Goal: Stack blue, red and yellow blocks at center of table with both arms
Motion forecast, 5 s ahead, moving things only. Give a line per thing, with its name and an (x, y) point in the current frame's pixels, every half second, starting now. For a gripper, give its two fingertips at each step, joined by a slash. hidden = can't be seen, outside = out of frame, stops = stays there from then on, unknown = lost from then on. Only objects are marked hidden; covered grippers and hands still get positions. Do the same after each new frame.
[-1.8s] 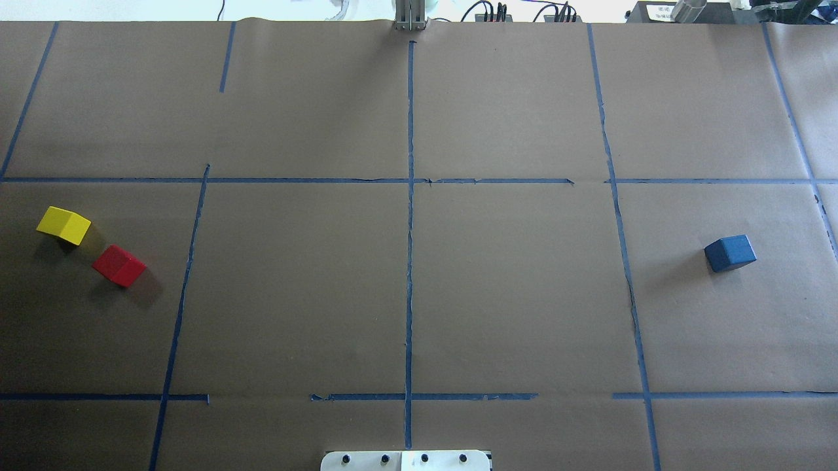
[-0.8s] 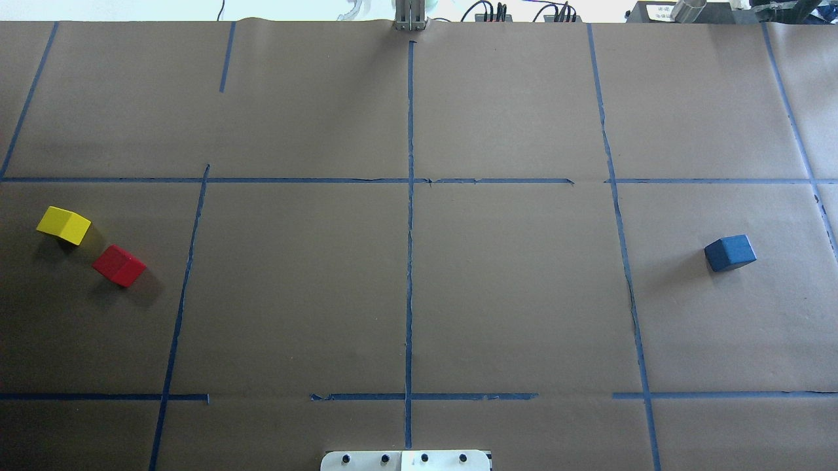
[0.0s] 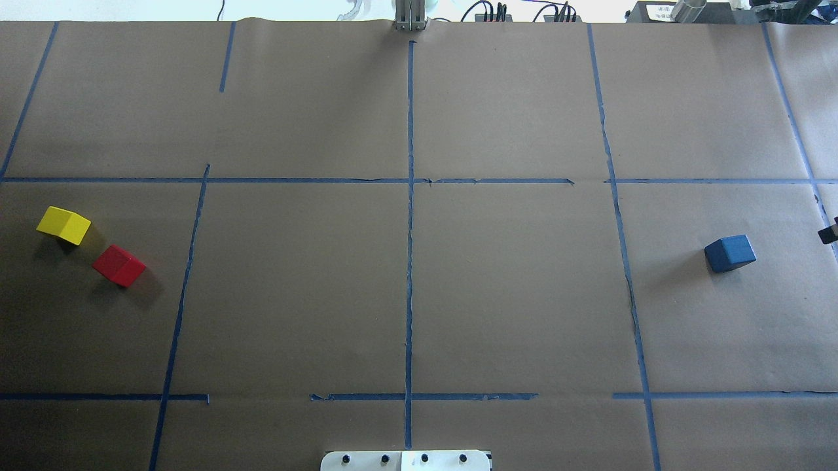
blue block: (729, 254) (729, 254) (729, 254) (729, 254) (723, 252) (689, 237) (540, 225) (407, 235) (402, 242) (405, 248) (408, 250)
robot's right gripper: (821, 240)/outside (755, 241)/(802, 237) (721, 247)/(765, 241) (714, 257)/(758, 249) (714, 261)/(743, 256) (656, 240)/(681, 235) (491, 231)/(519, 231) (395, 237)/(424, 241) (387, 247)/(415, 251) (394, 252)/(421, 256) (390, 249)/(424, 253)

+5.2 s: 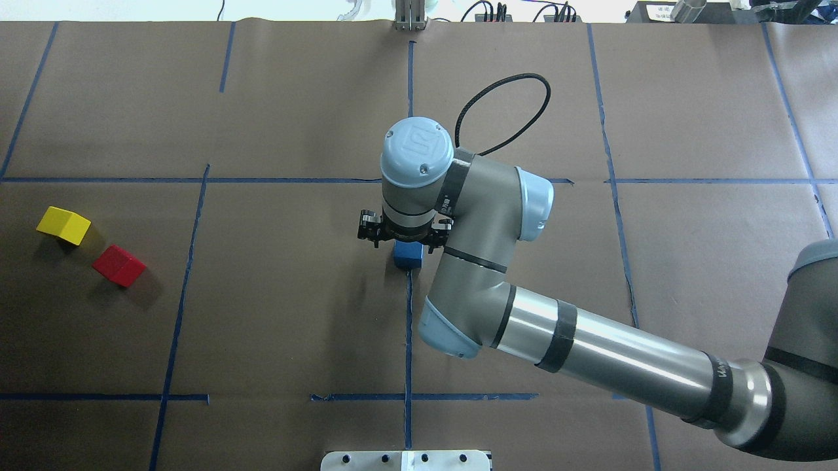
red block: (119, 266) (119, 266) (119, 266) (119, 266) (120, 266) (154, 249) (261, 218) (331, 237) (394, 249) (406, 242) (406, 241)
robot's left gripper: outside outside/(35, 232) (64, 236)/(102, 258) (86, 255)/(122, 278) (99, 260)/(133, 282) (152, 240)/(173, 253) (249, 220)/(274, 228) (340, 245)/(370, 248) (377, 252)/(408, 253) (391, 246)/(421, 248) (390, 244)/(420, 246)
robot's right gripper: (384, 243)/(429, 248) (434, 219)/(487, 227) (476, 220)/(528, 225) (477, 224)/(530, 229) (476, 226)/(529, 231) (478, 226)/(531, 231) (525, 216)/(578, 223) (600, 215)/(652, 218) (611, 218)/(664, 220) stops

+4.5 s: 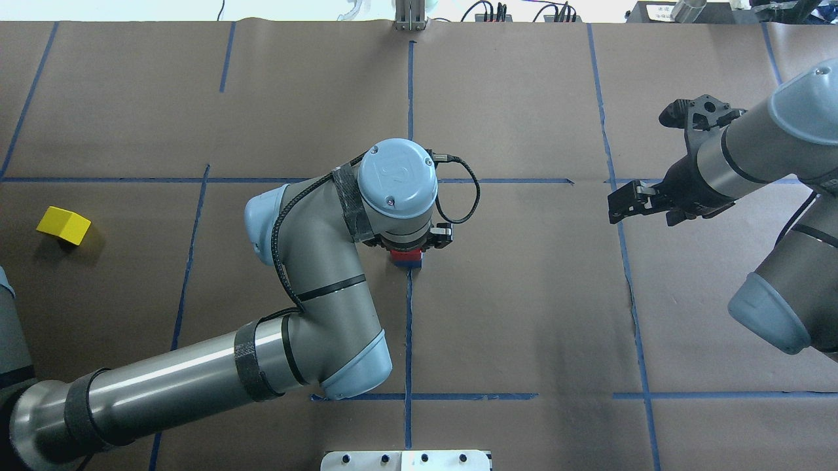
robot's left gripper: (391, 246)/(421, 248) (390, 244)/(420, 246) (392, 244)/(422, 245) (393, 244)/(423, 246) (390, 240)/(425, 242) (389, 228)/(441, 230) (338, 199)/(393, 203) (193, 179)/(245, 197) (56, 176)/(104, 195) (17, 193)/(61, 202) (14, 209)/(58, 215)

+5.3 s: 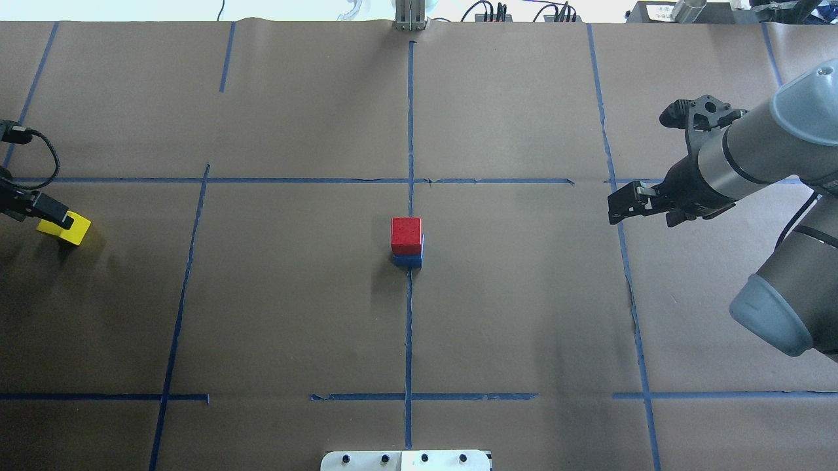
yellow block: (64, 225) (67, 222) (71, 218) (219, 174) (355, 217) (406, 242) (409, 230) stops
robot's left gripper: (30, 220)/(72, 229) (46, 226)/(84, 237) (73, 205)/(99, 212) (209, 177)/(239, 179) (339, 220)/(371, 218) (387, 244)/(419, 243) (392, 234)/(424, 233) (391, 232)/(423, 230) (383, 231)/(432, 229) (372, 214)/(428, 211) (271, 216)/(328, 219)
robot's right gripper: (612, 219)/(664, 221) (612, 219)/(664, 221) (611, 217)/(664, 219) (621, 212)/(675, 215) (667, 196)/(721, 197) (676, 194)/(731, 194) (677, 194)/(732, 195) (677, 195)/(732, 195) (677, 194)/(731, 195) (678, 194)/(732, 195) (690, 197)/(744, 197)

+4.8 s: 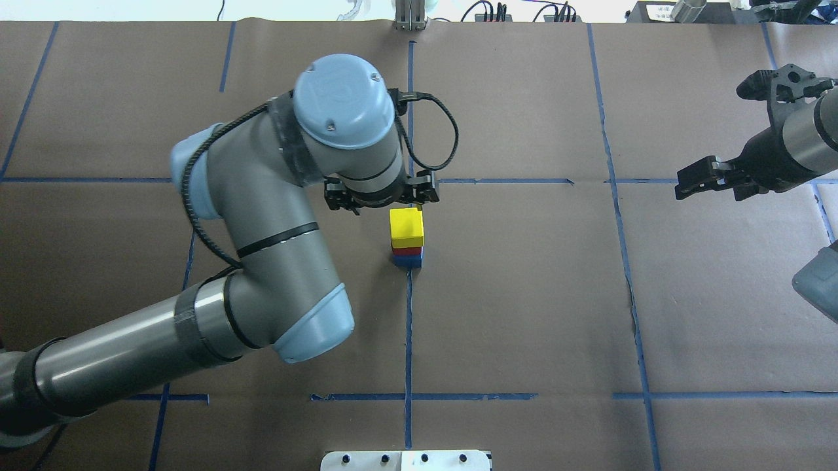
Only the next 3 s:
robot's left gripper: (313, 212)/(370, 211) (178, 218)/(234, 230) (13, 212)/(64, 228) outside outside outside outside
robot's right gripper: (681, 196)/(735, 196) (746, 203)/(800, 200) outside outside stops

